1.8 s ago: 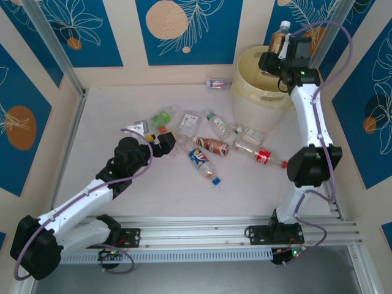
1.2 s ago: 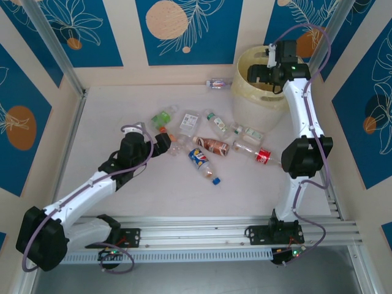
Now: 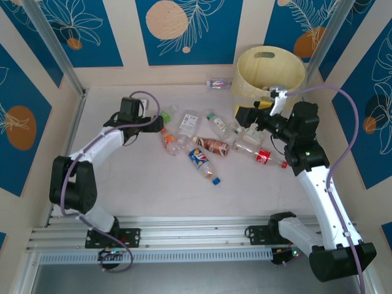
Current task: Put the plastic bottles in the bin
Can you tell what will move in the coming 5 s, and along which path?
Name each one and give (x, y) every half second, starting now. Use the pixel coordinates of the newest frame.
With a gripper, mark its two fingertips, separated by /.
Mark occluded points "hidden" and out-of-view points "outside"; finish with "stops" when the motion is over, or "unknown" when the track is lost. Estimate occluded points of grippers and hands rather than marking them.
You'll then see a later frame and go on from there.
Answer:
bright green label bottle: (164, 118) (164, 118) (163, 117) (162, 116) (180, 120) (203, 126) (207, 128) (209, 129) (221, 118) (241, 100) (260, 82)
robot's left gripper: (139, 122)/(159, 122) (144, 113)/(162, 119) (149, 120)/(162, 126) (151, 125)/(160, 128) (158, 115)/(168, 116) (195, 133)/(203, 138) (197, 136)/(206, 143) (198, 134)/(206, 141) (192, 132)/(208, 145) (165, 126)/(187, 134) (146, 131)/(169, 131)
robot's right gripper: (237, 106)/(255, 102) (240, 111)/(258, 109) (241, 112)/(260, 111) (241, 112)/(259, 113) (231, 114)/(246, 118) (213, 115)/(225, 123) (207, 113)/(217, 122) (206, 119)/(214, 123) (214, 117)/(221, 121) (232, 107)/(241, 110) (259, 74)/(268, 78)

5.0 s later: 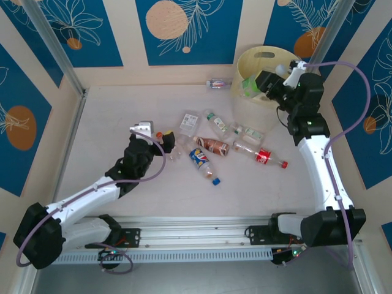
bright green label bottle: (260, 82) (285, 62) (283, 86) (273, 88) hidden hidden hidden hidden hidden hidden hidden
Pepsi bottle with blue cap: (201, 161) (201, 161) (201, 161) (201, 161) (201, 161) (201, 161) (201, 161) (201, 161) (202, 161) (204, 160) (211, 154)
robot's left gripper: (146, 131)/(168, 131) (140, 136)/(161, 134) (134, 139)/(155, 136) (133, 141)/(154, 136) (136, 147)/(156, 141) (140, 147)/(159, 141) (140, 149)/(158, 141) (139, 150)/(157, 142) stops
robot's right gripper: (260, 73)/(269, 78) (285, 53)/(297, 58) (287, 70)/(300, 72) (280, 61)/(303, 66) (272, 66)/(296, 72) (252, 86)/(274, 91) (210, 132)/(229, 128) (188, 148)/(203, 142) (188, 153)/(200, 146) (189, 152)/(199, 147) (195, 141)/(204, 136)

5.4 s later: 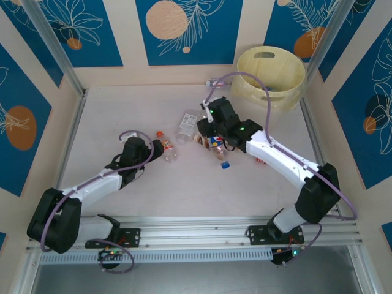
Pepsi bottle with blue cap: (216, 141) (238, 108) (264, 55) (272, 50) (266, 67) (256, 78) (256, 83) (257, 85) stops
robot's left gripper: (140, 153)/(158, 144) (144, 153)/(160, 144) (144, 152)/(160, 143) (144, 151)/(160, 142) (144, 151)/(161, 142) (145, 153)/(162, 143) (146, 153)/(162, 143) (146, 153)/(162, 144) (147, 154)/(163, 145) stops
robot's right gripper: (202, 123)/(212, 119) (232, 88)/(243, 88) (266, 29)/(277, 31) (279, 27)/(290, 29) (262, 53)/(272, 53) (248, 66)/(258, 65) (238, 69)/(255, 69) (243, 67)/(264, 69) (247, 90)/(267, 91) (244, 107)/(263, 108) (229, 145)/(243, 135)

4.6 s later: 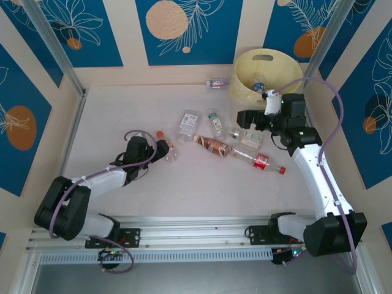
Coca-Cola bottle with red cap: (256, 159) (256, 159) (256, 159) (256, 158) (256, 156) (253, 150) (246, 139) (242, 112) (258, 74) (286, 57) (280, 66)
robot's right gripper: (239, 115)/(259, 113) (228, 150)/(242, 139) (236, 161)/(244, 146) (235, 162)/(240, 148) (235, 162)/(239, 151) (233, 144)/(240, 133) (226, 130)/(236, 120) (227, 102)/(238, 93) (251, 54)/(266, 49) (289, 34)/(303, 36) (283, 55)/(297, 59)

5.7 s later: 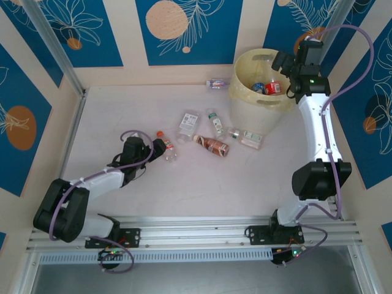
orange cap soda bottle: (167, 147) (167, 147) (167, 147) (167, 145) (167, 141) (174, 130) (189, 120) (198, 117) (213, 107) (234, 90) (255, 73)
robot's left gripper: (146, 154)/(161, 144) (150, 153)/(165, 143) (158, 153)/(176, 146) (159, 155)/(174, 151) (162, 153)/(174, 151) (171, 137)/(181, 137) (190, 125)/(197, 130) (199, 126)/(205, 132) (199, 124)/(209, 132) (184, 128)/(198, 136) (176, 133)/(192, 140)
robot's right gripper: (282, 59)/(307, 67) (265, 67)/(286, 75) (259, 84)/(278, 89) (257, 93)/(276, 99) (252, 95)/(269, 102) (240, 98)/(256, 103) (216, 103)/(228, 109) (193, 106)/(203, 110) (196, 111)/(202, 114) (249, 66)/(258, 69) (259, 42)/(275, 47)

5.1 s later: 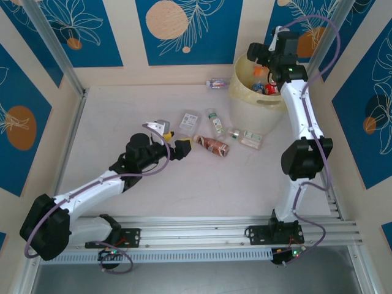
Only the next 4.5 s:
orange cap soda bottle: (259, 70) (251, 82) stops
brown coffee bottle: (212, 146) (212, 146) (212, 146) (212, 146) (212, 146) (212, 146) (212, 146) (211, 138) (231, 105) (252, 75)
robot's left gripper: (174, 133)/(191, 140) (172, 133)/(189, 138) (168, 136)/(186, 138) (161, 138)/(179, 135) (159, 141)/(177, 137) (162, 141)/(180, 137) (162, 141)/(180, 137) (161, 141)/(179, 137) (155, 145)/(172, 138) (154, 145)/(171, 138)
robot's right gripper: (253, 48)/(272, 52) (250, 53)/(272, 57) (252, 79)/(273, 85) (220, 119)/(239, 112) (208, 145)/(224, 133) (211, 150)/(224, 138) (211, 156)/(221, 146) (212, 149)/(220, 142) (220, 118)/(230, 113) (252, 75)/(264, 75)

